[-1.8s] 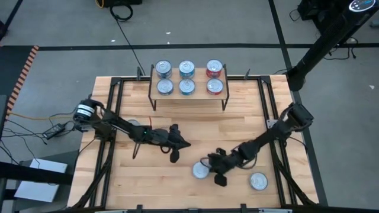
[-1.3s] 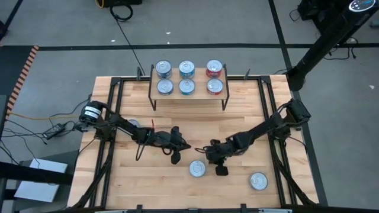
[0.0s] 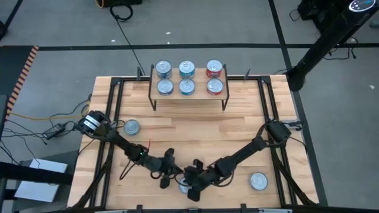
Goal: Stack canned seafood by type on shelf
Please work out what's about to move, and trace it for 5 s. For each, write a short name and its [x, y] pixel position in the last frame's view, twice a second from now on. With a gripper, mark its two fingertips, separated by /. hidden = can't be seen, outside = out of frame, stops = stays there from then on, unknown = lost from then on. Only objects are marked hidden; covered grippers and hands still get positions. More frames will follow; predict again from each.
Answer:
red-label seafood can: [187, 185] [188, 168] [191, 162] [194, 157] [197, 154] [194, 154] [192, 155] stops
robot's left gripper: [183, 172]/[183, 172] [186, 161]/[186, 161] [189, 148]/[189, 148] [191, 142]/[191, 142] [197, 147]/[197, 147] [196, 150]/[196, 150] [194, 156]/[194, 156] [194, 155]/[194, 155] [190, 152]/[190, 152] [189, 145]/[189, 145] [180, 153]/[180, 153]
robot's right gripper: [184, 184]/[184, 184] [189, 166]/[189, 166] [192, 169]/[192, 169] [200, 168]/[200, 167] [199, 165]/[199, 165] [198, 160]/[198, 160] [196, 154]/[196, 154] [196, 156]/[196, 155] [196, 156]/[197, 154] [195, 158]/[197, 153] [196, 166]/[195, 154]

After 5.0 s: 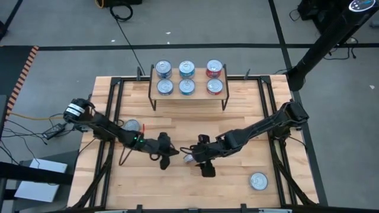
red-label seafood can: [191, 157] [189, 157] [189, 157] [189, 157] [193, 147] [203, 118] [212, 88] [215, 80] [216, 82] stops
robot's left gripper: [180, 153]/[180, 153] [180, 151]/[180, 151] [180, 147]/[180, 147] [181, 148]/[181, 148] [181, 147]/[181, 147] [181, 144]/[181, 144] stops
robot's right gripper: [196, 166]/[195, 154] [194, 162]/[191, 149] [194, 160]/[190, 149] [193, 163]/[190, 154] [193, 156]/[192, 149] [203, 125]/[203, 118] [215, 90]/[216, 85] [215, 83]/[216, 77] [215, 85]/[216, 79] [215, 86]/[216, 79] [215, 93]/[217, 83]

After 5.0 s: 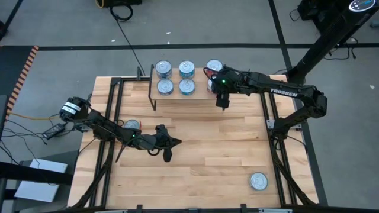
teal-label seafood can: [132, 127] [132, 127] [132, 127] hidden hidden hidden hidden hidden [169, 140] [171, 149] [174, 150]
robot's left gripper: [182, 141]/[182, 141] [182, 142]/[182, 142] [181, 147]/[181, 147] [185, 147]/[185, 147] [168, 135]/[168, 135] [147, 124]/[147, 124] [135, 127]/[135, 127] [157, 134]/[157, 134] [177, 145]/[177, 145] [156, 135]/[156, 135] [165, 147]/[165, 147]
robot's right gripper: [215, 93]/[217, 83] [215, 89]/[218, 81] [217, 97]/[218, 95] [218, 139]/[218, 138] [222, 152]/[222, 152] [221, 145]/[221, 145] stops

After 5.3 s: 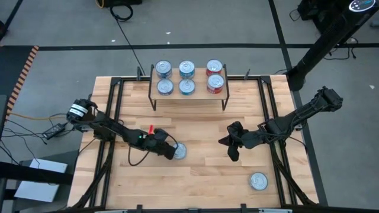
teal-label seafood can: [178, 151] [181, 152] [186, 152] [193, 152] [197, 149] [201, 146] [201, 147] [200, 146] [197, 147] stops
robot's left gripper: [171, 146]/[171, 146] [170, 145]/[170, 145] [178, 155]/[178, 155] [187, 158]/[187, 158] [186, 146]/[186, 146] [197, 134]/[197, 134] [199, 138]/[199, 138] [199, 139]/[199, 139] [198, 142]/[198, 142] [198, 145]/[198, 145] [190, 139]/[190, 142]
robot's right gripper: [219, 142]/[219, 142] [217, 141]/[217, 141] [214, 150]/[214, 149] [208, 156]/[209, 151] [204, 157]/[205, 155] [206, 156]/[206, 156] [205, 155]/[205, 155] [202, 151]/[202, 151] [200, 147]/[200, 147] stops

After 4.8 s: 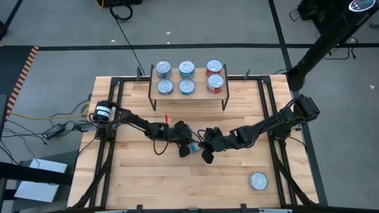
teal-label seafood can: [196, 147] [196, 147] [195, 147] [195, 147] [194, 147] [194, 147] hidden hidden [194, 118] [190, 96] [188, 83]
robot's left gripper: [193, 140]/[194, 141] [190, 139]/[191, 144] [189, 139]/[192, 149] [193, 139]/[197, 150] [193, 138]/[197, 151] [193, 140]/[197, 150] [194, 142]/[195, 148] [193, 138]/[195, 144] [188, 111]/[190, 117] [180, 83]/[182, 89] [182, 81]/[184, 87]
robot's right gripper: [199, 146]/[199, 146] [199, 146]/[199, 146] [199, 146]/[199, 146] [198, 145]/[198, 144] [198, 145]/[198, 144] [198, 145]/[198, 144] [198, 144]/[198, 144] [198, 142]/[198, 142] [209, 133]/[210, 133] [214, 136]/[214, 135] [214, 135]/[214, 135]

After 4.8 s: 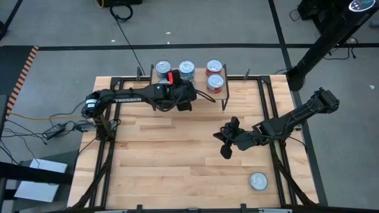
blue-label seafood can: [258, 181] [258, 181] [258, 181] [258, 181] [258, 181] [258, 181] [258, 181] [252, 177] [237, 167] [221, 158] [217, 155]
robot's left gripper: [183, 81]/[185, 87] [182, 82]/[184, 88] [184, 85]/[186, 92] [182, 83]/[186, 93] [181, 81]/[186, 89] [199, 103]/[199, 104] [200, 123]/[200, 123] [188, 122]/[188, 123] [184, 130]/[184, 130] [181, 138]/[181, 138] [183, 136]/[183, 136]
robot's right gripper: [214, 136]/[214, 135] [214, 135]/[214, 134] [214, 135]/[214, 134] [214, 135]/[214, 134] [214, 135]/[214, 134] [221, 147]/[221, 147] [254, 175]/[254, 175] [259, 183]/[259, 182] [237, 171]/[237, 170] [219, 156]/[219, 155] [229, 153]/[229, 152]

